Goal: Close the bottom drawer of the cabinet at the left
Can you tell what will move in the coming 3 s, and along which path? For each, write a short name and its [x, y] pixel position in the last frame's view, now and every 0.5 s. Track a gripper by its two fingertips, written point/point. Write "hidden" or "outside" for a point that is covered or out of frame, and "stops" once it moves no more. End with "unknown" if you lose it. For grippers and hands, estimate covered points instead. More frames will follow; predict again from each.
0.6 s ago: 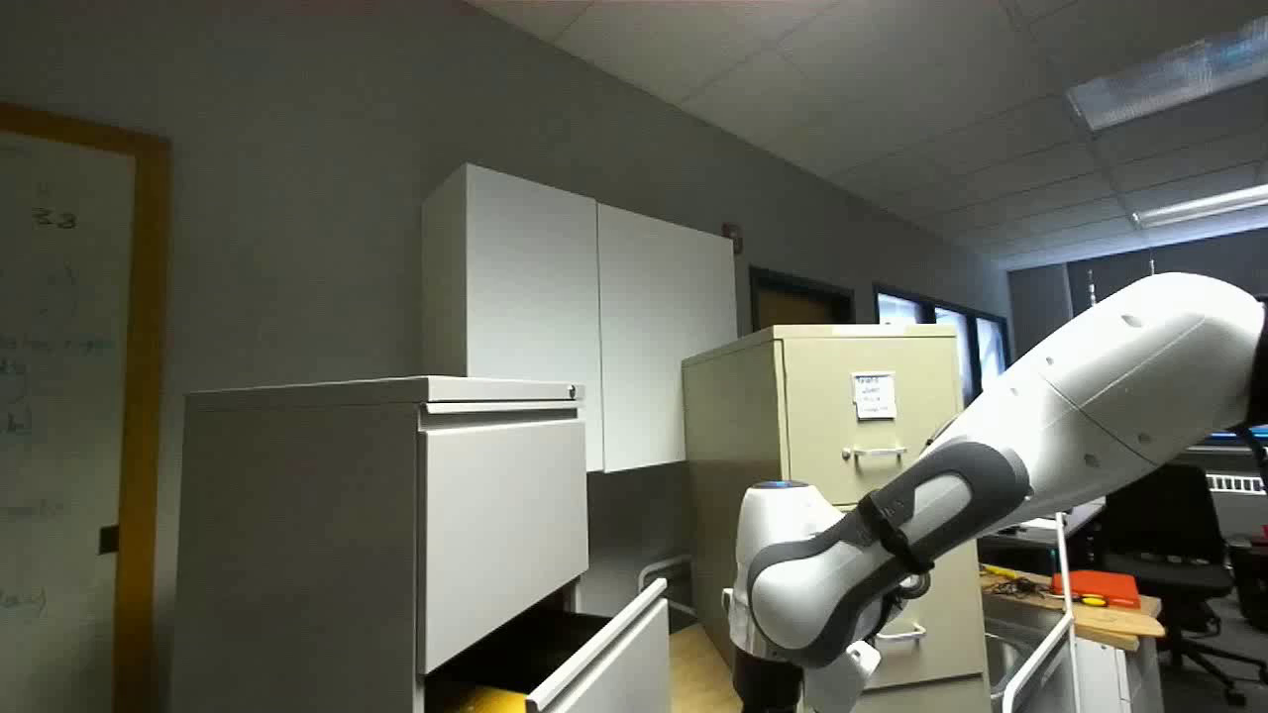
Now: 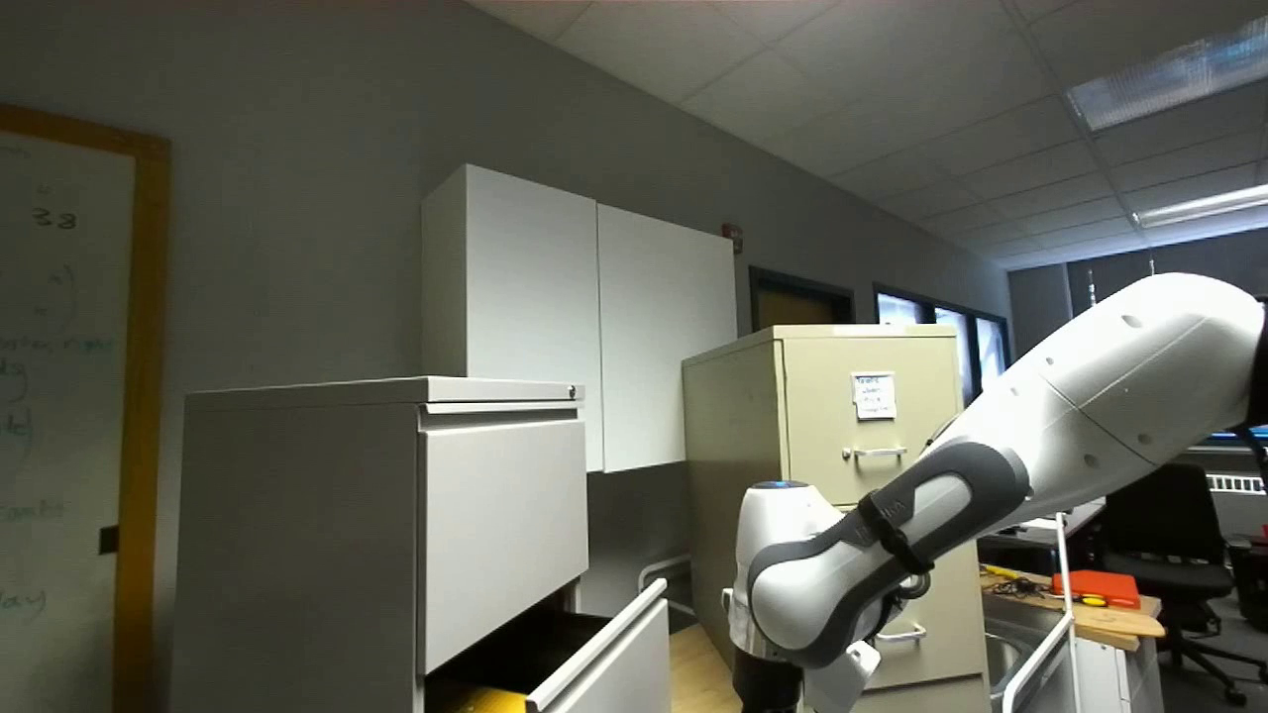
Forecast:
gray cabinet drawer: [573, 667] [573, 667] [573, 667] [573, 667] [572, 667] [567, 667] [544, 666]
gripper: outside outside outside [713, 677]/[686, 707] [674, 664]/[668, 670] [625, 669]/[623, 670] [594, 649]/[593, 650]

